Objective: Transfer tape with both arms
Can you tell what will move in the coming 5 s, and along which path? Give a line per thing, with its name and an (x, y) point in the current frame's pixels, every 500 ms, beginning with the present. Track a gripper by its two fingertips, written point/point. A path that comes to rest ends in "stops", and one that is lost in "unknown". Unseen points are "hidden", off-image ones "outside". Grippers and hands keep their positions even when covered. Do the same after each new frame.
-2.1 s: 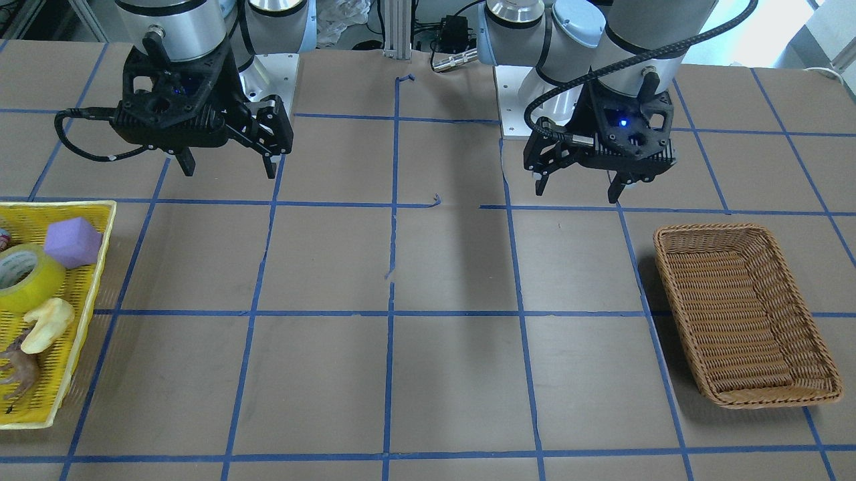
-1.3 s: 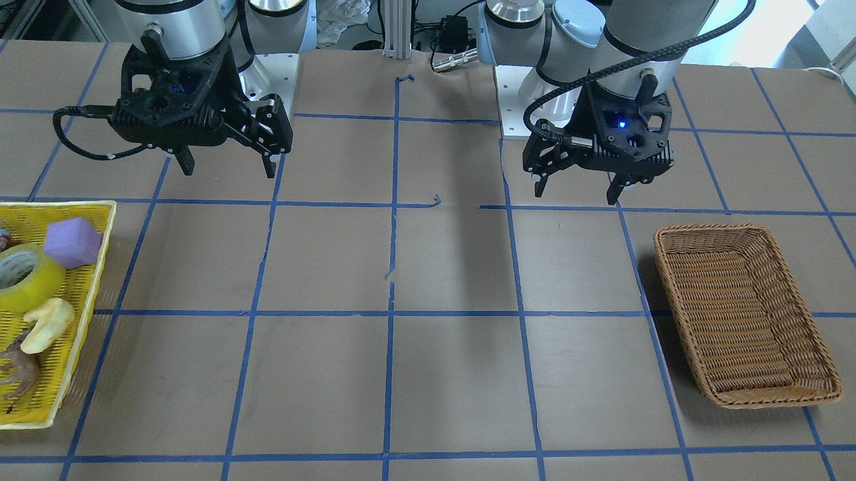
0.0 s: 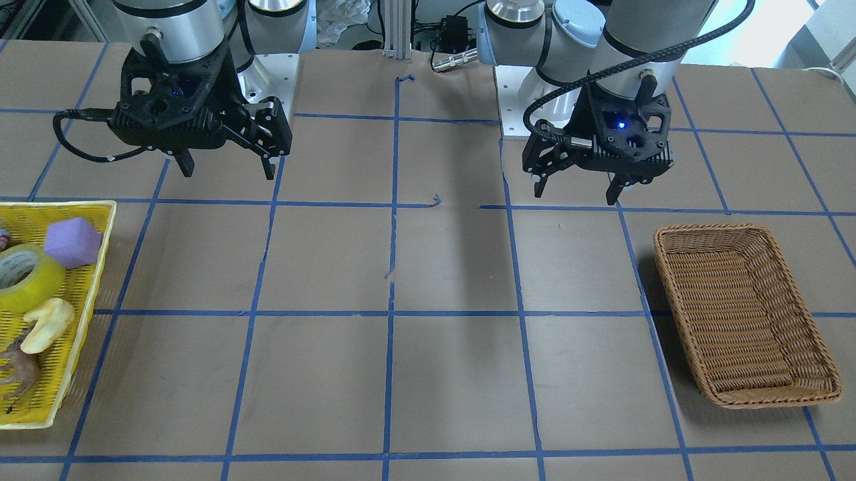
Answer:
yellow tape roll: (24, 277) (24, 277) (24, 277) (24, 277) (24, 277) (24, 277) (24, 277) (24, 277) (24, 277) (25, 279) (53, 279)
robot's right gripper: (268, 175)/(193, 172) (268, 175)/(193, 171) (267, 175)/(192, 171) (270, 173)/(194, 171) (268, 180)/(193, 180) (154, 221)/(75, 228) (55, 237)/outside (10, 252)/outside (5, 280)/outside (1, 298)/outside outside

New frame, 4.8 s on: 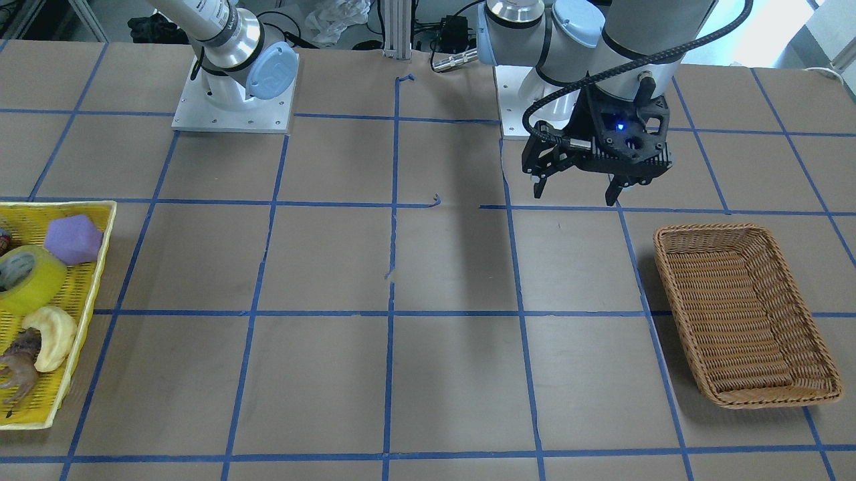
yellow tape roll: (25, 279) (87, 279) (150, 277) (274, 261) (389, 246) stops
robot's left gripper: (605, 201)/(540, 194) (606, 201)/(541, 195) (606, 201)/(541, 195) (606, 201)/(541, 195) (606, 201)/(541, 195) (606, 201)/(540, 194) (602, 200)/(537, 194) (562, 201)/(502, 197) (483, 220)/(430, 221) (450, 221)/(403, 226) (439, 224)/(395, 231)
robot's right gripper: outside (11, 279)/outside (153, 292)/(140, 298) (288, 283)/(276, 284) (363, 250)/(352, 250) (380, 241)/(361, 240) (387, 256)/(338, 253) (351, 244)/(289, 238) (297, 180)/(222, 185) (238, 179)/(160, 182) (217, 179)/(136, 176)

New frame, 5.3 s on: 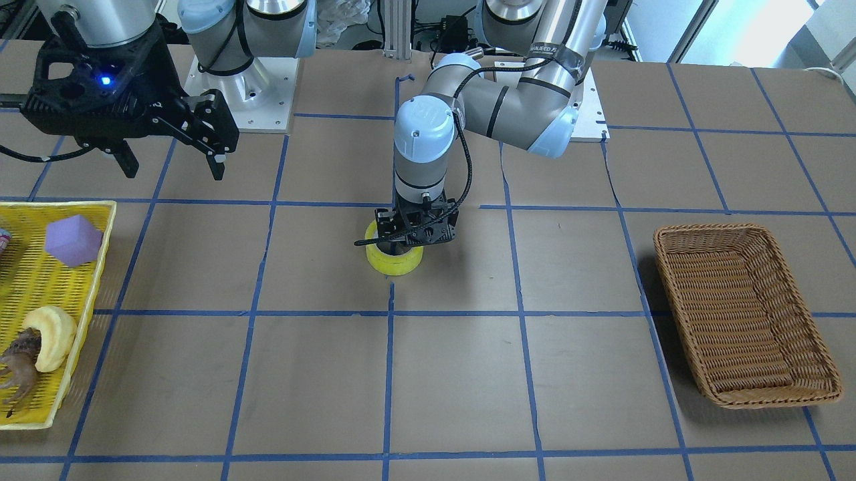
yellow tape roll: (395, 246) (395, 246) (449, 237) (512, 227) (654, 244) (739, 290) (738, 305) (733, 310) (728, 313) (724, 316) (722, 317)
robot's left gripper: (435, 236)/(395, 242) (423, 242)/(410, 244) (438, 243)/(426, 244) (541, 230)/(527, 228) (718, 240)/(704, 238) (782, 299)/(770, 297) (772, 313)/(761, 310) (778, 313)/(746, 306) (750, 282)/(701, 278) (638, 243)/(579, 245) (596, 195)/(533, 194)

